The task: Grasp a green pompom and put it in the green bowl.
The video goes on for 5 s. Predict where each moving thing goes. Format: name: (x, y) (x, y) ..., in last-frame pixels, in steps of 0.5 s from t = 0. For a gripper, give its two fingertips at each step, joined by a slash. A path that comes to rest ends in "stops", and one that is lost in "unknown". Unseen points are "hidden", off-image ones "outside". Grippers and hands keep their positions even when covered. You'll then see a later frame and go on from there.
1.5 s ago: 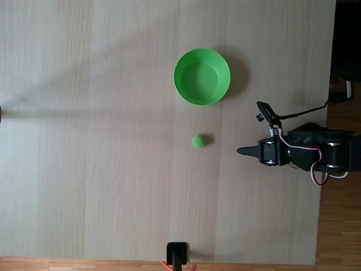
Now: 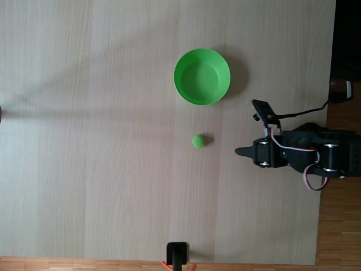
green pompom: (198, 141) (198, 141) (198, 141) (198, 141) (198, 141) (198, 141) (200, 144) (201, 144) (203, 144) (206, 144) (206, 144)
gripper: (236, 149)/(236, 149) (212, 149)/(212, 149) (201, 138)/(195, 138) (201, 143)/(183, 143) (207, 145)/(188, 144) (211, 137)/(193, 135) (212, 140)/(194, 139) (212, 140)/(194, 140) (212, 140)/(194, 140) (212, 140)/(200, 140) (212, 140)/(204, 140)

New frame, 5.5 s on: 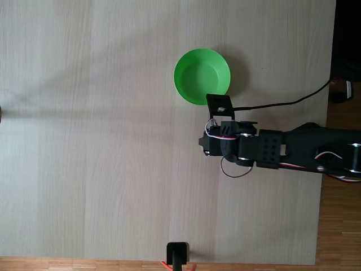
green pompom: (206, 145) (206, 110) (215, 80) (187, 83) stops
gripper: (208, 140)/(203, 140) (208, 102)/(202, 101) (218, 72)/(210, 69) (216, 75)/(198, 70) (220, 125)/(220, 125) (233, 152)/(233, 152) (237, 148)/(237, 148) (242, 149)/(242, 149) stops

